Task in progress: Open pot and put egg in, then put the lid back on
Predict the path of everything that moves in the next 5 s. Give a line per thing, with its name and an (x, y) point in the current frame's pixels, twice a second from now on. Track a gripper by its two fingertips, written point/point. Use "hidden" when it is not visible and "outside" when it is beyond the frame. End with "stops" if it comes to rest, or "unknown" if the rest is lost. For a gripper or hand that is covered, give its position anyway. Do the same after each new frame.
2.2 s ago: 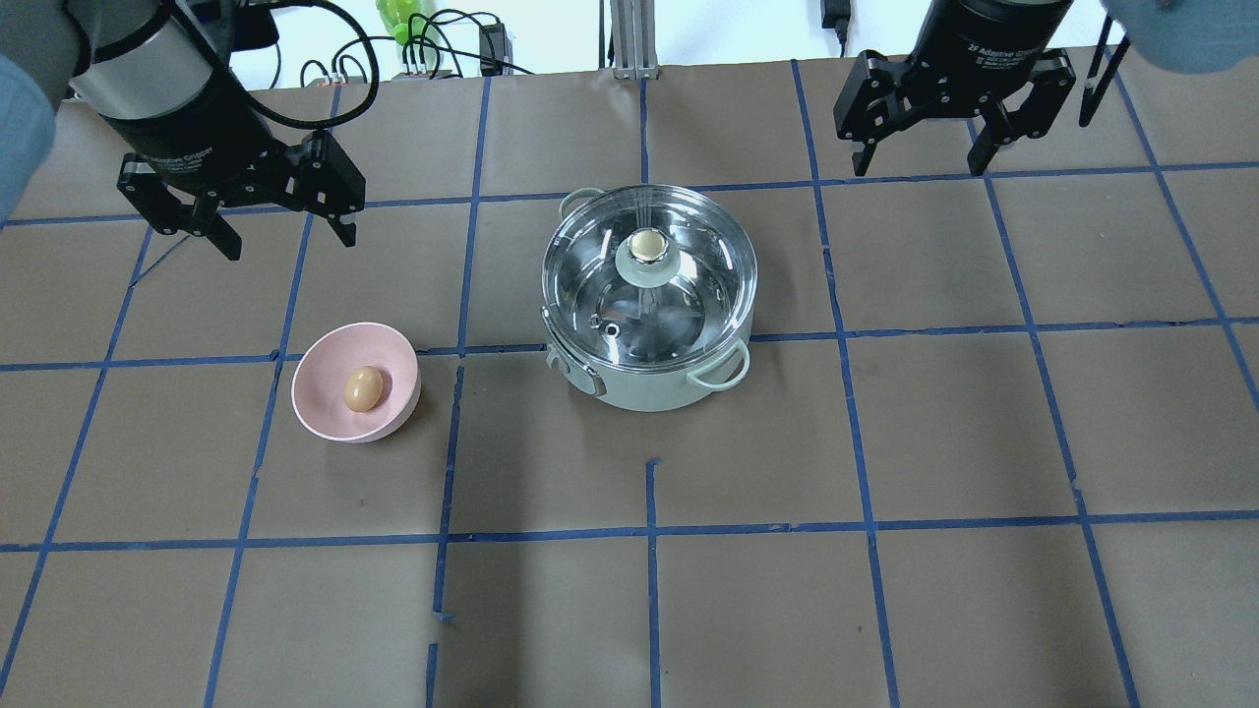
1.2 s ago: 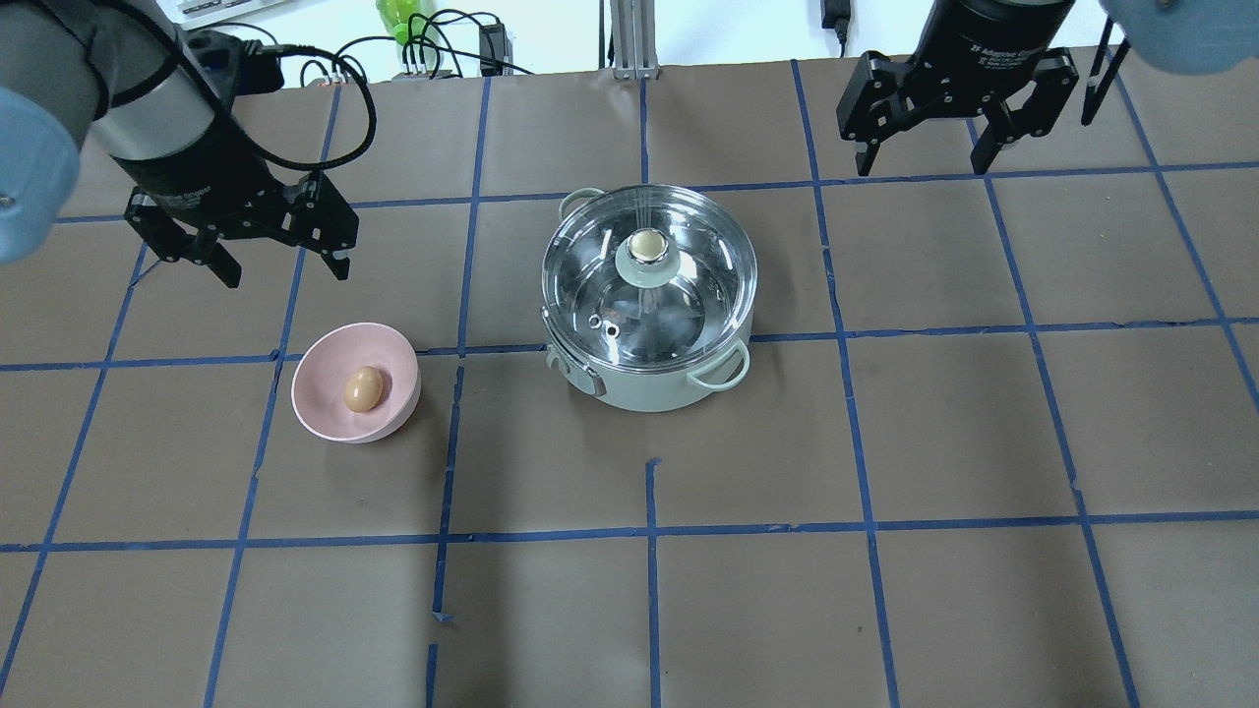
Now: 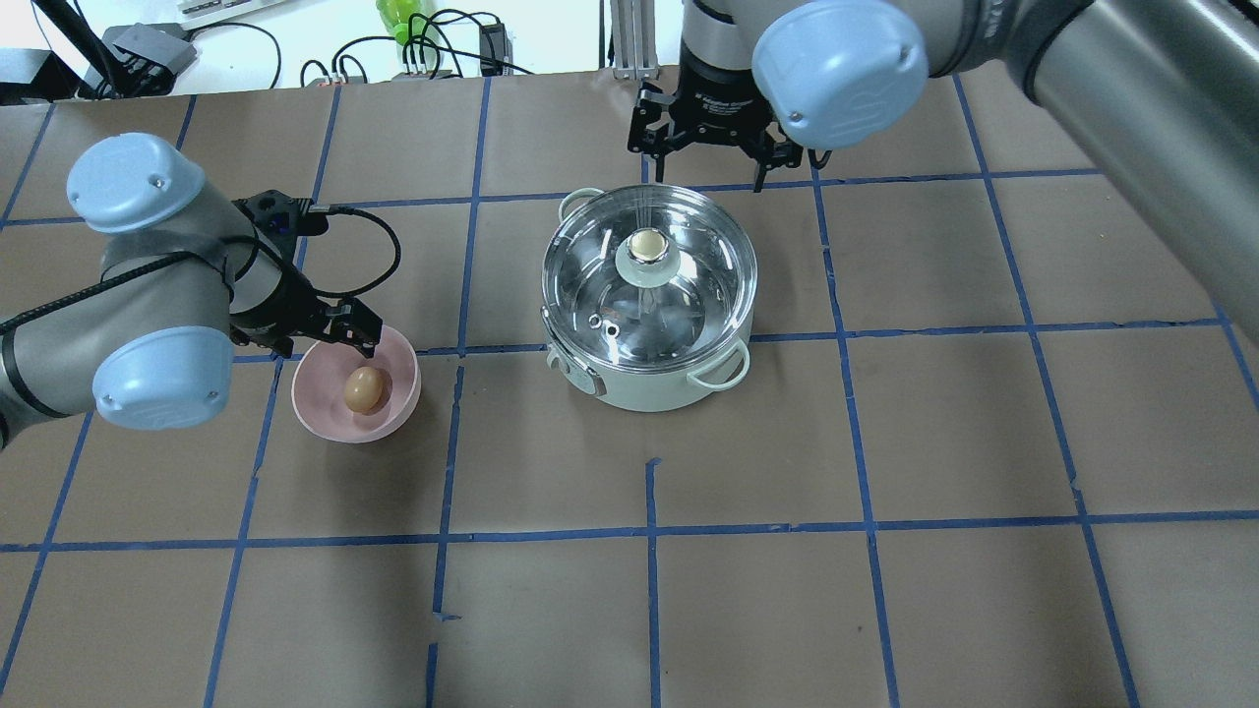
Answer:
glass pot lid: (649, 275) (649, 275) (649, 275) (650, 273) (650, 271) (651, 268) (689, 253) (801, 240) (888, 229) (894, 227) (899, 224)
brown egg: (364, 387) (364, 390) (364, 393) (364, 393) (364, 393) (364, 393) (365, 393) (368, 392) (368, 387) (360, 366) (358, 324)
robot's left gripper: (283, 347)/(359, 347) (304, 374)/(374, 377) (313, 382)/(381, 389) (315, 385)/(383, 391) (314, 382)/(382, 386) (315, 382)/(383, 384) (322, 388)/(388, 384) (336, 391)/(383, 386) (343, 389)/(377, 386) (336, 368)/(371, 365) (331, 323)/(368, 321)
robot's right gripper: (665, 175)/(753, 185) (611, 205)/(695, 214) (601, 235)/(681, 235) (605, 245)/(683, 244) (608, 258)/(680, 255) (625, 251)/(668, 249) (656, 220)/(701, 220) (809, 198)/(861, 196) (864, 196)/(918, 193) (869, 192)/(924, 189) (876, 190)/(930, 187)

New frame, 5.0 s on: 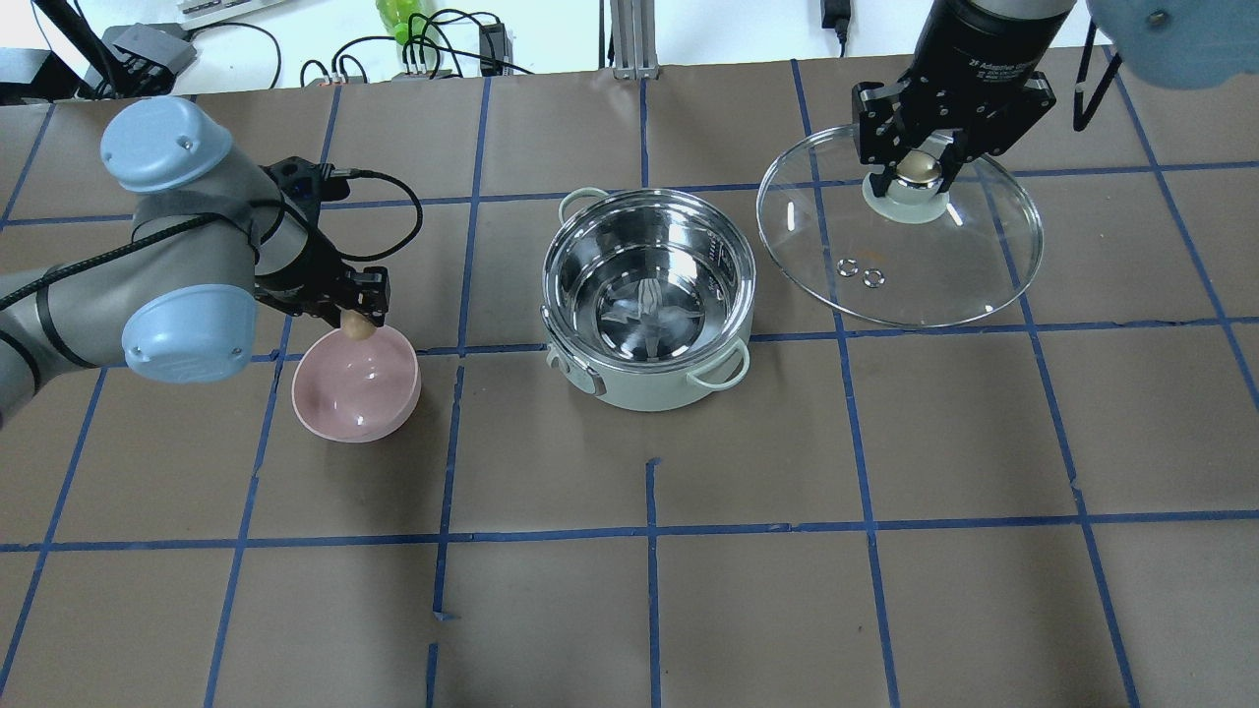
glass pot lid: (899, 224) (901, 224) (901, 222) (899, 220) (897, 221) (894, 222) (886, 217) (800, 205) (703, 214) (660, 238) (649, 254)
brown egg: (358, 321) (431, 273) (536, 242) (574, 259) (585, 279) (591, 298) stops
robot's left gripper: (333, 319)/(370, 317) (409, 264)/(448, 264) (509, 234)/(549, 236) (550, 249)/(589, 254) (562, 266)/(599, 271) (553, 270)/(600, 278) (472, 222)/(546, 229) (296, 219)/(384, 215) (232, 243)/(331, 235) (231, 248)/(331, 240) (210, 245)/(322, 238)
robot's right gripper: (876, 190)/(930, 187) (877, 188)/(931, 185) (875, 188)/(930, 185) (875, 185)/(930, 182) (872, 188)/(927, 185) (871, 188)/(925, 185) (862, 183)/(916, 180) (775, 168)/(827, 169) (674, 185)/(721, 189) (635, 213)/(680, 214) (623, 231)/(668, 231)

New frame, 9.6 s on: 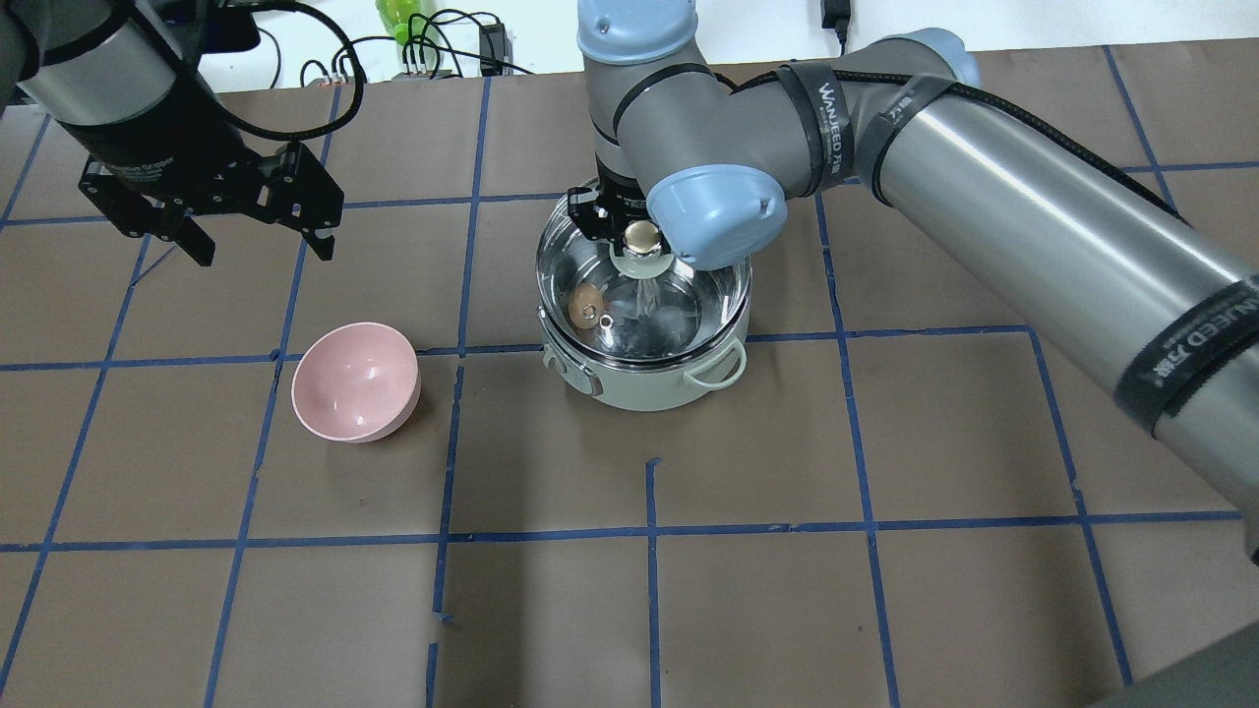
robot's right gripper: (619, 249)/(662, 247) (619, 249)/(662, 247) (620, 251)/(663, 249) (620, 251)/(663, 248) (621, 251)/(664, 248) (620, 255)/(663, 252) (620, 256)/(663, 253) (608, 247)/(676, 242) (683, 206)/(769, 202) (876, 187)/(981, 182) (924, 198)/(1032, 195)

